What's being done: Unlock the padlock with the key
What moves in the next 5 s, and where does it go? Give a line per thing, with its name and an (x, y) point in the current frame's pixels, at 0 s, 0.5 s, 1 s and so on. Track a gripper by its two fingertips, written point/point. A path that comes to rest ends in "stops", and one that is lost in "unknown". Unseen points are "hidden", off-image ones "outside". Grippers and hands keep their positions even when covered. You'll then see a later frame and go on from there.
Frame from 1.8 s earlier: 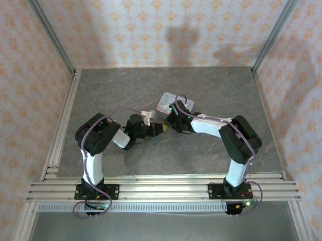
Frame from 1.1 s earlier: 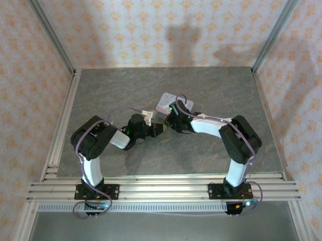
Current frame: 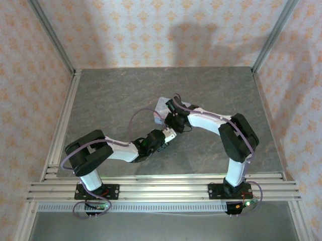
robot's left gripper: (165, 133)/(165, 133) (161, 136)/(161, 136) (161, 136)/(161, 136) (161, 136)/(161, 136) (161, 137)/(161, 137) (163, 135)/(163, 135) (163, 134)/(163, 134) (163, 134)/(164, 134) (163, 135)/(163, 135) (159, 134)/(164, 137) (152, 134)/(158, 137)
robot's right gripper: (167, 127)/(168, 127) (163, 122)/(170, 126) (166, 124)/(173, 129) (164, 125)/(170, 129) (164, 125)/(169, 130) (165, 124)/(171, 128) (164, 127)/(170, 131) (165, 129)/(168, 132) (166, 130)/(166, 131) (168, 132)/(168, 132) (175, 128)/(176, 128)

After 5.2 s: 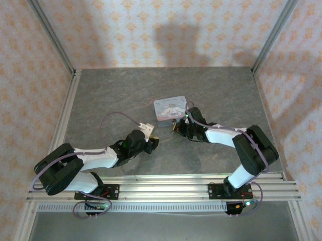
small key with ring: (174, 127) (174, 125) (175, 122) (175, 120) (176, 120) (177, 119) (177, 117) (178, 116) (180, 113) (203, 113) (208, 118)
robot's left gripper: (152, 135)/(158, 138) (152, 137)/(157, 140) (152, 136)/(158, 139) (152, 136)/(157, 139) (151, 136)/(156, 138) (150, 137)/(156, 140) (149, 137)/(155, 140) (149, 138)/(154, 141) (146, 137)/(152, 140) (151, 120)/(159, 123) (147, 115)/(163, 121)
robot's right gripper: (175, 129)/(175, 129) (176, 126)/(176, 126) (177, 118)/(177, 118) (177, 120)/(177, 120) (178, 122)/(178, 122) (178, 119)/(178, 119) (180, 119)/(180, 119) (181, 115)/(181, 115) (186, 113)/(187, 113) (204, 112)/(205, 112) (208, 117)/(208, 117)

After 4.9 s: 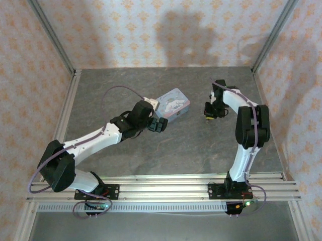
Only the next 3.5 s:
robot's left gripper: (147, 115)/(164, 121) (144, 115)/(161, 120) (127, 106)/(146, 112) (93, 111)/(112, 109) (91, 122)/(109, 119) (97, 115)/(114, 114) (97, 112)/(115, 111) (97, 112)/(115, 111)
robot's right gripper: (208, 117)/(208, 117) (208, 117)/(214, 118) (217, 102)/(228, 103) (227, 117)/(245, 123) (227, 115)/(244, 122) (224, 114)/(241, 120) (223, 109)/(239, 115) (223, 109)/(239, 115)

